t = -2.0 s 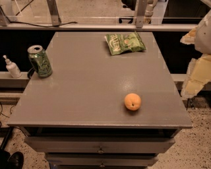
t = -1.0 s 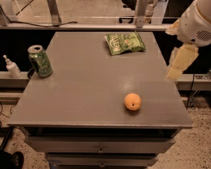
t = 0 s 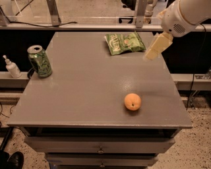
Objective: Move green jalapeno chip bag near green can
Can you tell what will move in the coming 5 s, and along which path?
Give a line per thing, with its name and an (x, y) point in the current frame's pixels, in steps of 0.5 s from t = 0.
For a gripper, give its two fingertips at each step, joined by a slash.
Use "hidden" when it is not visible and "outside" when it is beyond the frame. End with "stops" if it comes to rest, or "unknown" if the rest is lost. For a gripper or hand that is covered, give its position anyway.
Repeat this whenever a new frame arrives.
green jalapeno chip bag: (125, 43) (125, 43) (125, 43) (125, 43) (125, 43) (123, 43) (121, 43) (121, 42) (121, 41) (117, 39) (106, 37)
robot gripper: (146, 59)/(157, 16) (143, 58)/(158, 17) (130, 57)/(151, 22) (118, 53)/(142, 24) (111, 52)/(136, 29) (116, 54)/(136, 33) (120, 55)/(136, 36) (129, 48)/(134, 41) (132, 39)/(134, 37) (127, 34)/(129, 32) (117, 32)/(119, 29)

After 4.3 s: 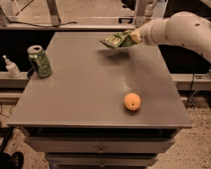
green jalapeno chip bag: (121, 39) (110, 38) (99, 36) (88, 37) (77, 42) (66, 47) (62, 51) (61, 55) (60, 57) (60, 59) (59, 60)
green soda can: (40, 61) (40, 61) (40, 61) (39, 61) (36, 62) (33, 62) (31, 62) (29, 62) stops
robot gripper: (131, 35)/(133, 33) (120, 32)/(123, 30) (110, 30)/(113, 26) (100, 29)/(102, 26) (88, 34)/(91, 31) (77, 39)/(79, 35) (73, 44)/(75, 40) (72, 49)/(75, 45) (73, 52)/(75, 47) (73, 60)/(86, 41) (73, 67)/(97, 34)

